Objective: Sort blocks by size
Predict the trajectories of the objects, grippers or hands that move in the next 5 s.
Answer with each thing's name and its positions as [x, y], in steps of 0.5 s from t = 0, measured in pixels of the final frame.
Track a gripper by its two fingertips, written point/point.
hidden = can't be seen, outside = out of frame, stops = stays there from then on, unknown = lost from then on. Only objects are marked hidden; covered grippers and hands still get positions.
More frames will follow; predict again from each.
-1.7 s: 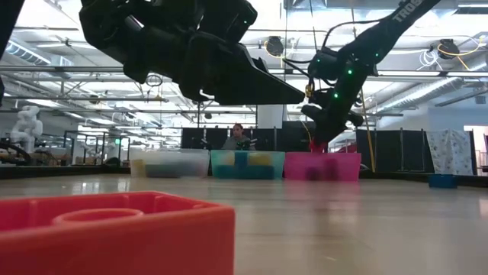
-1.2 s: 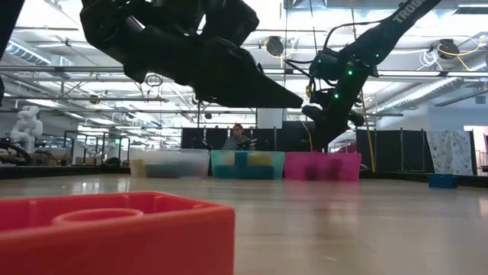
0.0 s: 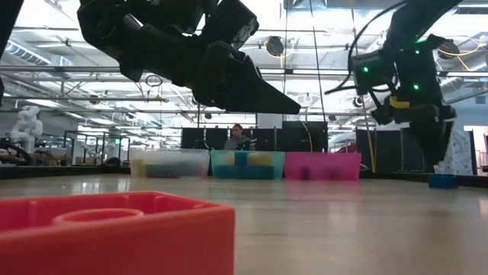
small blue block: [442, 181] [442, 181] [413, 168] [365, 146] [327, 134] [333, 164] [335, 174] stops
robot's left gripper: [298, 106]/[299, 108] [298, 106]/[299, 107] [298, 106]/[300, 107] [298, 106]/[300, 108] [298, 106]/[300, 108] [293, 109]/[298, 112] [291, 111]/[297, 115] [351, 123]/[362, 127] [444, 96]/[466, 99] [415, 104]/[430, 107] [409, 119]/[423, 123]
robot's right gripper: [436, 165]/[441, 161] [448, 189]/[455, 184] [440, 188]/[443, 186] [387, 164]/[392, 164] [325, 134]/[331, 134] [317, 144]/[328, 143] [343, 127]/[349, 126] [440, 93]/[436, 102] outside outside outside

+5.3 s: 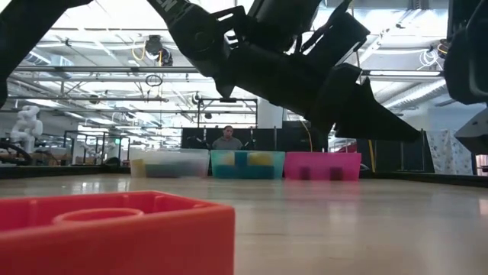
robot's left gripper: [405, 130]/[418, 134] [404, 131]/[417, 134] [399, 130]/[413, 134] [368, 134]/[389, 137] [355, 150]/[372, 153] [400, 132]/[410, 135] [462, 81]/[481, 84] outside outside outside outside
robot's right gripper: outside outside [363, 133]/[361, 130] [314, 140]/[316, 138] [328, 144]/[332, 142] [338, 141]/[346, 138] [381, 91]/[388, 96] [416, 64]/[415, 80] [442, 67]/[438, 85] stops

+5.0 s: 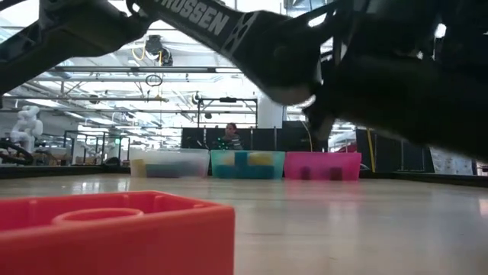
small dark block: hidden hidden [483, 113] [448, 89] [389, 88] [333, 115] [310, 140] [302, 155] [300, 164] [297, 173] [297, 173]
robot's left gripper: outside outside outside [454, 68]/[463, 63] [382, 85]/[387, 81] [333, 106]/[336, 108] [301, 136]/[306, 137] [301, 138]/[308, 140] [303, 100]/[309, 99] [300, 84]/[301, 73] [248, 90]/[221, 72]
robot's right gripper: [445, 65]/[441, 84] [436, 87]/[431, 94] [433, 92]/[434, 94] [430, 84]/[429, 85] [421, 100]/[417, 98] [381, 99]/[388, 95] [380, 99]/[387, 97] [380, 100]/[388, 98] [383, 99]/[390, 97] [391, 94]/[395, 94] [400, 92]/[402, 93]

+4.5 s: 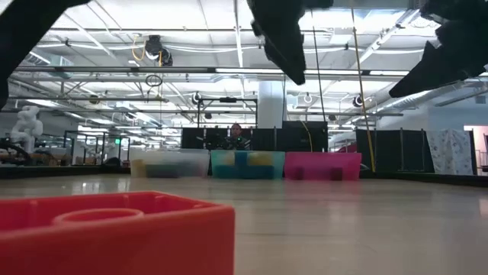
red hollow building block: [114, 235] [114, 235] [114, 235] [114, 235] [181, 233] [291, 199] [401, 145] [408, 114] [405, 107] [403, 108] [401, 109]
robot's left gripper: [300, 84]/[301, 73] [248, 90]/[221, 72] [206, 82]/[53, 15] [212, 154]/outside [219, 257]/outside [295, 214]/[275, 232] [387, 161]/[395, 155] [406, 129]/[413, 115] [403, 117]/[409, 103] [401, 119]/[407, 102] [388, 120]/[391, 98]
robot's right gripper: [391, 94]/[395, 94] [400, 92]/[402, 93] [400, 90]/[402, 94] [405, 101]/[406, 104] [406, 103]/[406, 106] [409, 102]/[408, 108] [440, 129]/[410, 119] [423, 132]/[394, 113] [394, 118]/[381, 105] [392, 123]/[382, 113] [391, 119]/[383, 111]

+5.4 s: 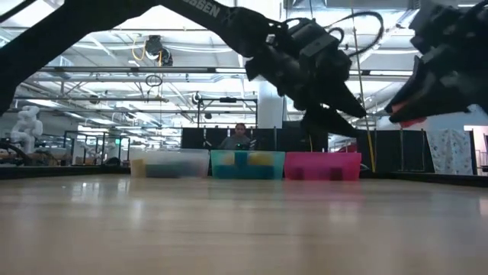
red hollow building block: [409, 112] [400, 109] [368, 116] [335, 124] hidden hidden hidden hidden hidden hidden hidden
robot's left gripper: [359, 133]/[364, 113] [323, 111]/[330, 101] [331, 123]/[341, 118] [334, 114]/[348, 113] [331, 114]/[345, 114] [337, 110]/[353, 108] [354, 112]/[373, 110] [339, 130]/[357, 133] [337, 147]/[353, 154] [339, 145]/[356, 151] [342, 144]/[359, 149]
robot's right gripper: [391, 119]/[388, 113] [385, 107]/[388, 104] [353, 99]/[356, 98] [324, 123]/[327, 123] [317, 142]/[322, 142] [326, 112]/[334, 115] [383, 130]/[385, 136] [422, 132]/[422, 140] outside outside outside

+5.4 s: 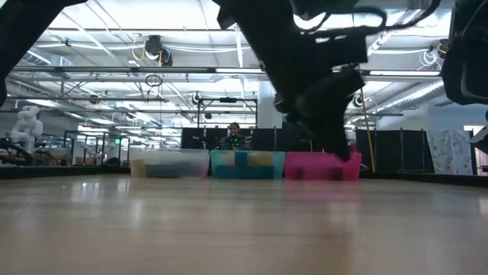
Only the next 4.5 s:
small dark block: hidden hidden [392, 153] [372, 160] [352, 168] [340, 173] stops
robot's left gripper: [334, 148]/[349, 155] [306, 158]/[317, 169] [277, 159]/[282, 174] [248, 166]/[246, 186] [247, 182]/[248, 202] [273, 170]/[277, 190] [409, 124]/[434, 118] outside outside outside
robot's right gripper: outside outside [380, 154]/[382, 151] [328, 145]/[333, 144] [331, 143]/[338, 141] [332, 124]/[343, 126] [387, 84]/[392, 98] [407, 76]/[409, 92] outside outside

